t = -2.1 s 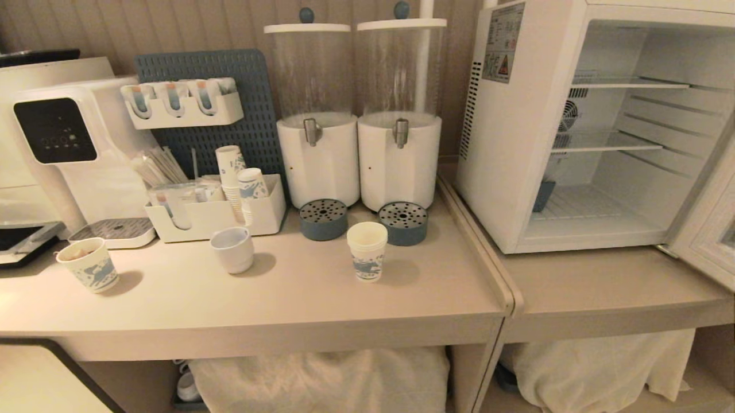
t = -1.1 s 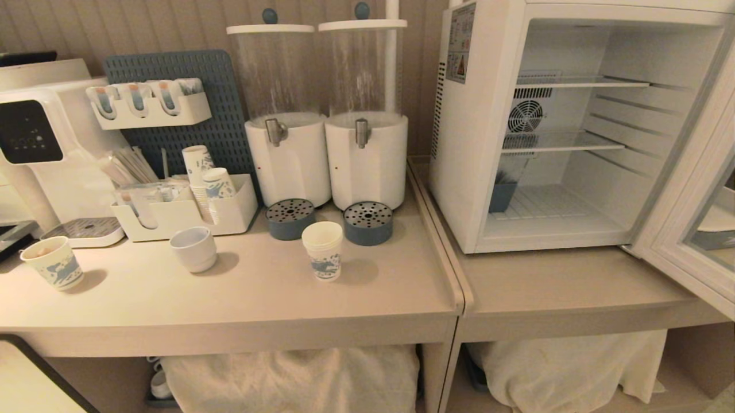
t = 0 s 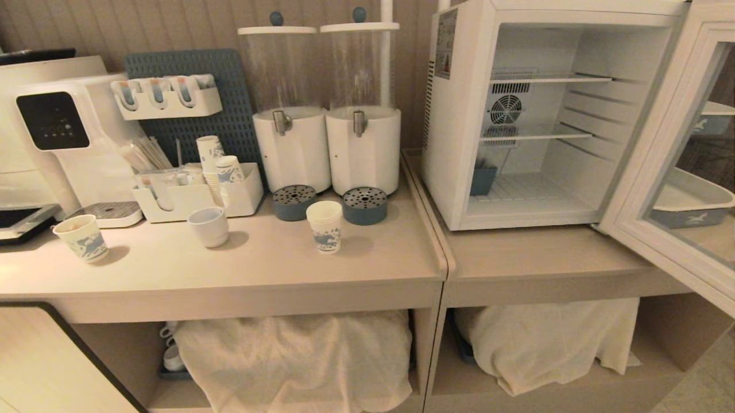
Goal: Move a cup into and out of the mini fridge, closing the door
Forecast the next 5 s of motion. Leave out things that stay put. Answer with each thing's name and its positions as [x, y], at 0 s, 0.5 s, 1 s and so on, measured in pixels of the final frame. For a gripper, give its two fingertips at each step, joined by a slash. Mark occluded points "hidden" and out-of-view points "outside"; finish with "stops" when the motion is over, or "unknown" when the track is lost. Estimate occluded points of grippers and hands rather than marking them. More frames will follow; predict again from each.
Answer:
white mini fridge door with glass window: [695, 163] [681, 164] [651, 166] [604, 166] [558, 166] [540, 166] [540, 166] [540, 166] [541, 165] [476, 164] [359, 149]
robot's right gripper: outside outside outside outside outside outside outside [708, 168]/[709, 168] [625, 177]/[624, 176] [484, 189]/[484, 188] [399, 97]/[401, 97]

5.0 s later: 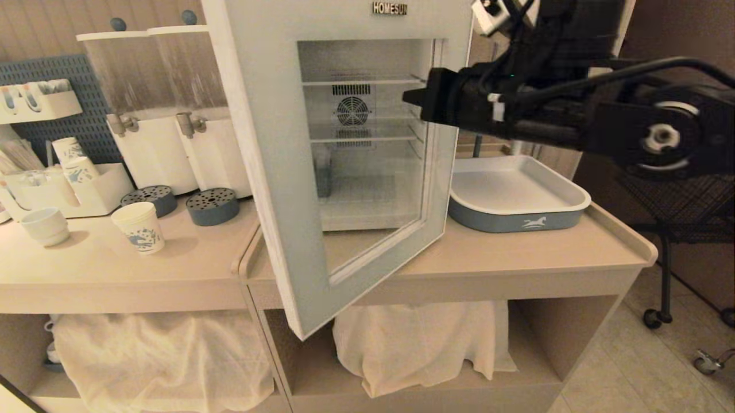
white mini fridge door with glass window: [359, 149] [348, 129] stops
robot's right gripper: [399, 97]/[401, 97] [373, 147]/[374, 147] [376, 168]/[377, 167] [461, 129]/[463, 128] [723, 94]/[725, 95] outside outside outside outside outside outside

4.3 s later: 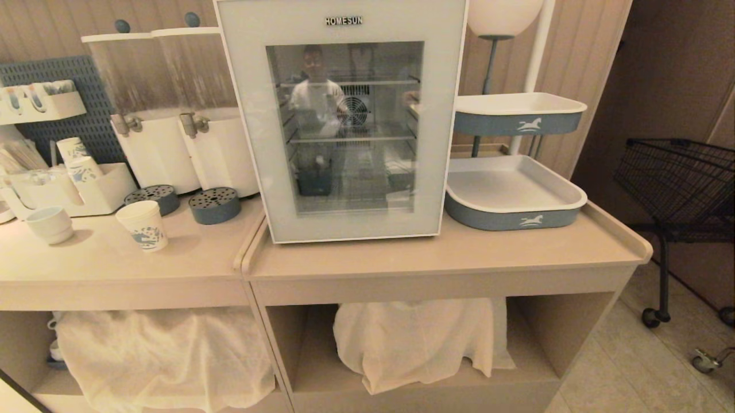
white mini fridge door with glass window: [347, 128] [347, 128] [347, 128] [349, 128] [360, 128] [370, 128] [391, 127] [436, 123] [467, 114] [490, 110] [514, 110]

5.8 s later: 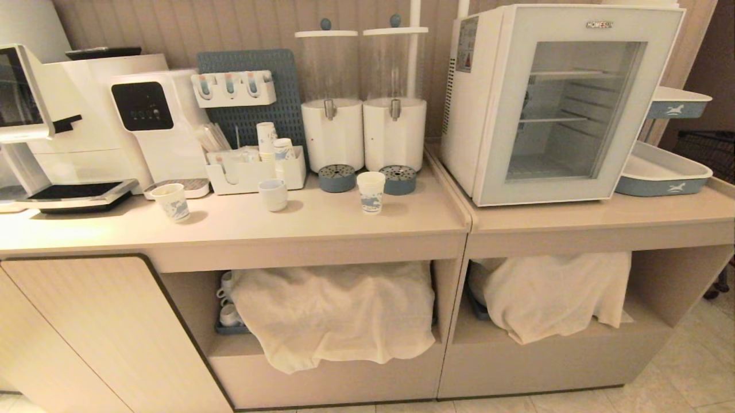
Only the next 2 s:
white mini fridge door with glass window: [577, 110] [614, 110] [652, 110] [675, 111] [688, 111]

